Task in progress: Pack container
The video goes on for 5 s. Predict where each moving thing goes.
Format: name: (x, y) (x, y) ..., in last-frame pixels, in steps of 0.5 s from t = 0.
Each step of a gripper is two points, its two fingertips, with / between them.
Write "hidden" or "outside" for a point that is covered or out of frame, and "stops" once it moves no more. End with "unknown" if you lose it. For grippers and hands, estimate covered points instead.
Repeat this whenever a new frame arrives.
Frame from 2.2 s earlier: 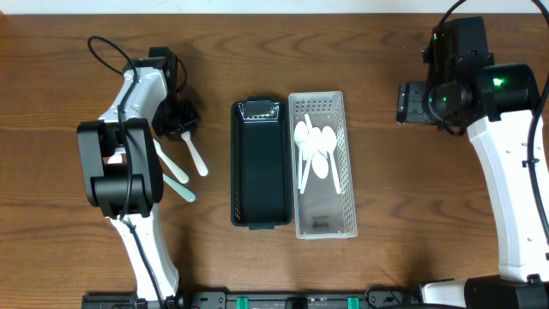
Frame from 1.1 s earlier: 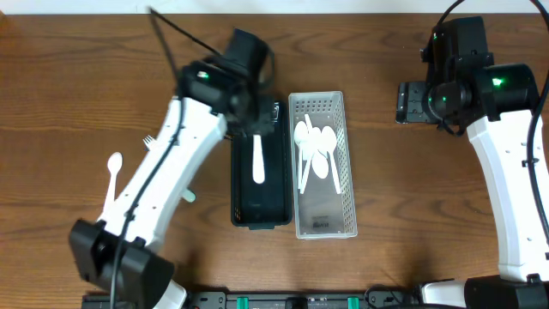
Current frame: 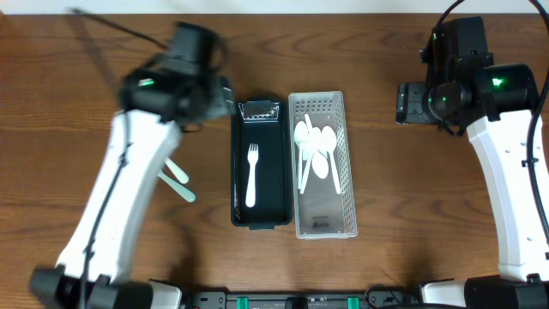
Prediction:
off-white plastic fork: (166, 159) (166, 159) (166, 159) (166, 159) (166, 159) (166, 159) (166, 159) (165, 159) (172, 160) (208, 160) (243, 160)
robot's left gripper: (179, 105)/(216, 97) (119, 121)/(151, 101) (133, 147)/(160, 127) (138, 150)/(165, 129) (142, 156)/(168, 135) (143, 154)/(165, 136) (145, 152)/(161, 139) (147, 151)/(158, 143) (149, 151)/(156, 146) (157, 114)/(165, 110) (240, 126)/(249, 125)

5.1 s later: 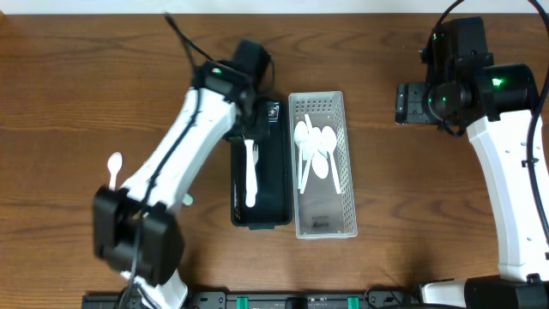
off-white plastic fork: (250, 160) (266, 178) (269, 176) stops
mint green plastic fork: (167, 182) hidden (167, 182) (167, 182) (167, 182) (168, 182) (183, 174) (217, 157) (252, 172) (260, 178) (260, 180)
robot's left gripper: (244, 136)/(252, 135) (242, 150)/(265, 149) (149, 125)/(180, 111) (136, 176)/(161, 156) (147, 181)/(172, 160) (154, 175)/(165, 166) (156, 174)/(163, 168) (199, 129)/(207, 126) (253, 149)/(261, 148) (245, 160)/(263, 161) (121, 122)/(158, 115)

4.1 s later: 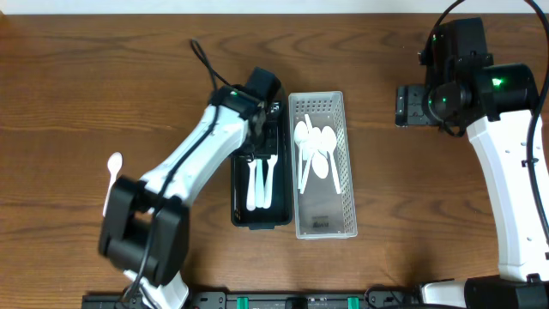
robot's left gripper: (254, 154)/(262, 154) (236, 158)/(256, 159) (96, 126)/(133, 117) (89, 146)/(121, 140) (102, 161)/(132, 156) (106, 164)/(134, 159) (113, 163)/(128, 160) (114, 164)/(127, 162) (115, 164)/(126, 162) (114, 170)/(131, 166) (117, 171)/(129, 169)

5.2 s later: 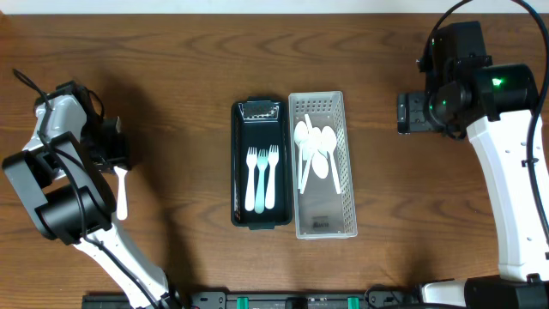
white plastic spoon: (121, 187) (122, 187) (124, 186) (127, 184) (130, 182) (143, 171) (185, 157) (255, 159) (259, 165) stops
robot's left gripper: (118, 172)/(129, 169) (118, 171)/(127, 169) (119, 171)/(126, 169) (122, 171)/(128, 170) (131, 168)/(132, 168) (133, 165)/(134, 164) (197, 130)/(198, 130) (259, 137)/(260, 137) (250, 140)/(268, 145) (159, 84)/(207, 84) (104, 93)/(152, 83)
robot's right gripper: (403, 117)/(445, 116) (403, 116)/(445, 115) (403, 113)/(446, 112) (403, 113)/(446, 112) (403, 112)/(446, 111) (402, 109)/(445, 108) (402, 107)/(445, 107) (402, 107)/(446, 107) (399, 106)/(449, 105) (396, 64)/(447, 61) (389, 48)/(438, 46)

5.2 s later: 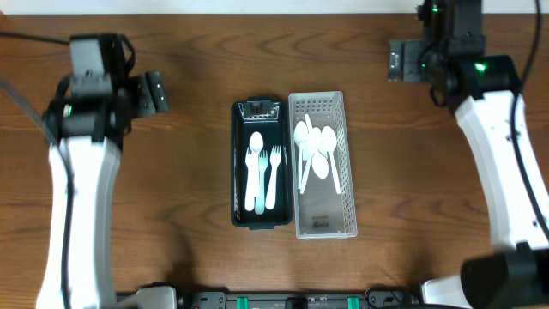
robot's left gripper: (101, 102)/(151, 91) (102, 162)/(152, 148) (104, 182)/(154, 168) (104, 182)/(154, 168) (105, 182)/(154, 168) (105, 182)/(155, 168) (105, 182)/(155, 168) (105, 183)/(155, 168) (105, 182)/(155, 168) (115, 203)/(164, 191) (127, 180)/(173, 171)
robot's right gripper: (397, 54)/(447, 53) (409, 124)/(460, 127) (404, 176)/(452, 179) (403, 200)/(450, 202) (411, 204)/(461, 207) (400, 169)/(447, 169) (396, 173)/(444, 170) stops

